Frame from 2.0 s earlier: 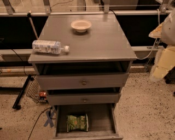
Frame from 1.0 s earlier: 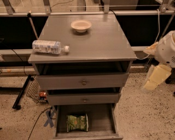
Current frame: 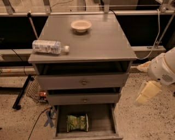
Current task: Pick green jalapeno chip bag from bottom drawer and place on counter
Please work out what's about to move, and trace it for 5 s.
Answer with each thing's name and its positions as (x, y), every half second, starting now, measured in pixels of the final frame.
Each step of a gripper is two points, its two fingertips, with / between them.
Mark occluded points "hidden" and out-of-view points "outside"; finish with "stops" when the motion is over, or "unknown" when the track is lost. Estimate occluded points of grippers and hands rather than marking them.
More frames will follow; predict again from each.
robot gripper with yellow fingers: (136, 104)/(137, 68) (129, 110)/(131, 77) (120, 115)/(124, 86) (114, 119)/(120, 92) (110, 122)/(117, 96) (107, 125)/(111, 100) (102, 128)/(106, 105) (99, 130)/(103, 108) (97, 133)/(101, 112) (96, 132)/(100, 112) (95, 131)/(100, 113)

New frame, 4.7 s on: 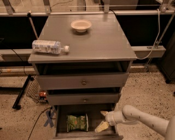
green jalapeno chip bag: (77, 123) (77, 123) (77, 123) (77, 123) (77, 123) (77, 123) (77, 123) (77, 123) (77, 123) (74, 127) (73, 129)
robot gripper with yellow fingers: (96, 131)/(101, 112) (95, 131)/(100, 113) (92, 130)/(98, 113) (89, 129)/(95, 112) (86, 128)/(92, 111) (84, 128)/(89, 112) (83, 128)/(88, 112) (83, 129)/(87, 113) (82, 129)/(87, 113) (82, 127)/(84, 117) (82, 123)/(83, 120)

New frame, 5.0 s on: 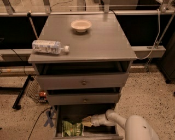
green jalapeno chip bag: (73, 129) (73, 129) (76, 125) (81, 120) (83, 116) (85, 115) (85, 116) (87, 115) (91, 111) (94, 108) (97, 104)
robot gripper with yellow fingers: (82, 123)/(83, 120) (82, 122)/(82, 121) (85, 119)/(85, 118) (88, 116)/(88, 115) (90, 114)/(90, 113) (91, 113)/(91, 112) (91, 111)/(91, 110) (93, 108)/(93, 107) (97, 104)/(97, 103) (100, 100)/(101, 98) (103, 95)/(103, 94)

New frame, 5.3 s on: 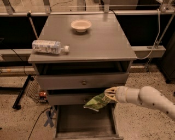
green jalapeno chip bag: (98, 101) (105, 94) (107, 86) (108, 80) (109, 76) (110, 72) (111, 68) (113, 58) (113, 52) (111, 47) (109, 46)
robot gripper with yellow fingers: (105, 92)/(105, 91) (109, 84)/(109, 84) (113, 74)/(113, 75) (112, 68)/(112, 70) (112, 63)/(113, 64) (114, 57)/(114, 59) (115, 52)/(116, 54) (116, 40)/(116, 42) (114, 30)/(115, 33) (111, 25)/(112, 29) (106, 25)/(107, 28)

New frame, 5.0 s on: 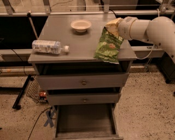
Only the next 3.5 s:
green jalapeno chip bag: (109, 46) (107, 46) (106, 46) (105, 49) stops
robot gripper with yellow fingers: (106, 25)/(107, 28) (103, 26)/(104, 29) (101, 26)/(103, 30) (100, 19)/(105, 37) (99, 14)/(108, 42) (103, 10)/(113, 42) (111, 7)/(121, 38) (117, 6)/(128, 38)

